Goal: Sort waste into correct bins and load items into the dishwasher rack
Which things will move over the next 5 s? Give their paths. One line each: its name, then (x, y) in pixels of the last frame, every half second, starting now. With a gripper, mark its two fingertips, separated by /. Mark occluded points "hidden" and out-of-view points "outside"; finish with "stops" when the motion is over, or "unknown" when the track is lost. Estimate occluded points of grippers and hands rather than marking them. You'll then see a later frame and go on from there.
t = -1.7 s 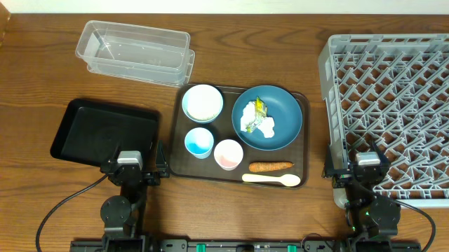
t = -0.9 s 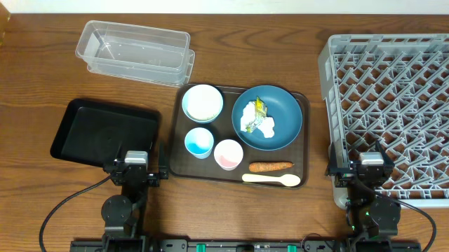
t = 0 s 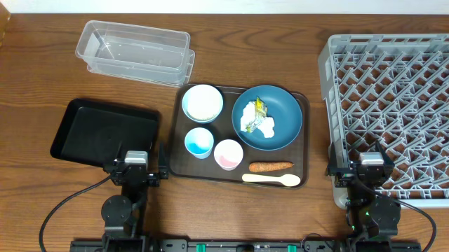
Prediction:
robot's left gripper: (123, 142)/(160, 144) (123, 142)/(160, 144) (123, 142)/(160, 144) (123, 142)/(160, 144) (124, 143)/(160, 143) (129, 142)/(164, 142) (133, 152)/(169, 150) (140, 148)/(174, 146) (172, 158)/(202, 156) (191, 164)/(218, 154) (201, 162)/(224, 154)
robot's right gripper: (334, 142)/(374, 143) (334, 142)/(374, 143) (334, 142)/(374, 143) (334, 142)/(374, 143) (333, 142)/(371, 145) (335, 129)/(375, 131) (319, 123)/(356, 121) (313, 125)/(349, 122) stops

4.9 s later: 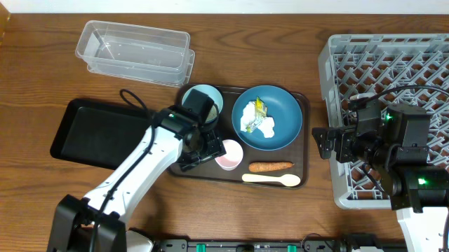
pink cup: (229, 155) (228, 155) (227, 156) (227, 157) (236, 144) (250, 126) (265, 109) (273, 113) (273, 111) (273, 110) (277, 103)
robot's left gripper: (198, 162)/(222, 153) (209, 166)/(225, 161) (213, 164)/(220, 162) (215, 163)/(216, 163) (225, 141)/(225, 140) (242, 111)/(243, 111) (254, 110)/(254, 110) (262, 115)/(263, 115) (262, 113)/(263, 113) (263, 115)/(267, 115) (245, 120)/(257, 119)
robot's right gripper: (313, 127)/(348, 124) (313, 127)/(348, 124) (313, 129)/(348, 126) (312, 129)/(348, 126) (315, 119)/(351, 116) (281, 116)/(297, 102) (277, 121)/(284, 99) (274, 121)/(277, 100) (274, 119)/(276, 100) (273, 119)/(275, 100) (273, 114)/(277, 98)

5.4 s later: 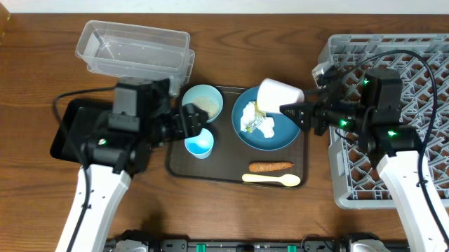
robot's left gripper: (187, 118)/(207, 115) (159, 126)/(182, 120) (159, 126)/(181, 120) (159, 126)/(181, 120) (159, 126)/(181, 120) (159, 125)/(181, 119) (159, 128)/(182, 122) (159, 133)/(181, 126) stops
robot's right gripper: (282, 103)/(294, 95) (379, 98)/(403, 102) outside outside outside outside (438, 118)/outside (447, 141)/outside outside outside outside

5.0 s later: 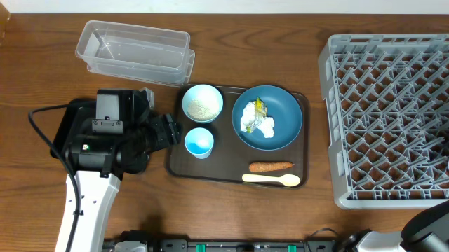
robot's left gripper: (159, 133)/(181, 126) (159, 133)/(181, 126) (159, 133)/(181, 126) (159, 133)/(182, 126) (159, 133)/(182, 127) (159, 133)/(182, 127) (159, 133)/(182, 127) (159, 133)/(182, 127) (157, 128)/(180, 122) (160, 133)/(183, 127) (172, 145)/(189, 141)
robot's right gripper: outside outside outside outside outside outside outside outside (400, 90)/(435, 112) (339, 90)/(373, 99) (339, 91)/(374, 98)

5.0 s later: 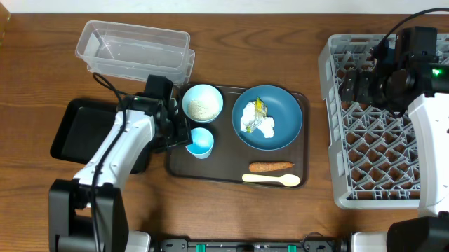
light blue cup: (199, 143) (199, 136) (218, 100) (249, 83) (263, 87) (270, 87) (276, 84) (281, 78) (351, 70) (429, 87) (443, 122)
robot's left gripper: (172, 145)/(189, 141) (185, 143)/(186, 143) (206, 86)/(206, 86) (238, 84)/(238, 84) (248, 89)/(249, 89) (255, 90)/(255, 90) (257, 90)/(257, 90) (249, 91)/(254, 88) (198, 117)/(212, 114) (155, 119)/(174, 115) (154, 120)/(173, 117)
robot's right gripper: (339, 91)/(374, 98) (340, 91)/(374, 98) (316, 87)/(343, 85) (278, 96)/(292, 75) (270, 104)/(274, 73) (270, 100)/(272, 76) (270, 96)/(271, 76) (274, 90)/(282, 76) (346, 76)/(366, 76) (444, 94)/outside (443, 124)/outside

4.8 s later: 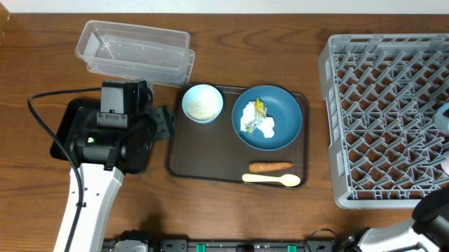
light blue cup: (445, 118) (440, 129) (441, 136) (439, 141) (436, 140) (436, 140) (436, 140) hidden hidden (436, 140) (436, 140)
robot's left gripper: (154, 120)/(173, 116) (154, 121)/(173, 117) (154, 121)/(173, 117) (154, 121)/(173, 117) (154, 121)/(173, 117) (154, 121)/(174, 117) (150, 122)/(178, 116) (148, 122)/(179, 116) (148, 119)/(179, 113) (152, 111)/(182, 105) (151, 117)/(181, 111)
robot's right gripper: (448, 118)/outside (441, 128)/outside (440, 135)/outside (438, 135)/outside (432, 134)/outside (430, 132)/outside (418, 111)/(448, 137) (329, 83)/(364, 91) (292, 88)/(326, 86) (289, 91)/(324, 89) (285, 89)/(316, 86)

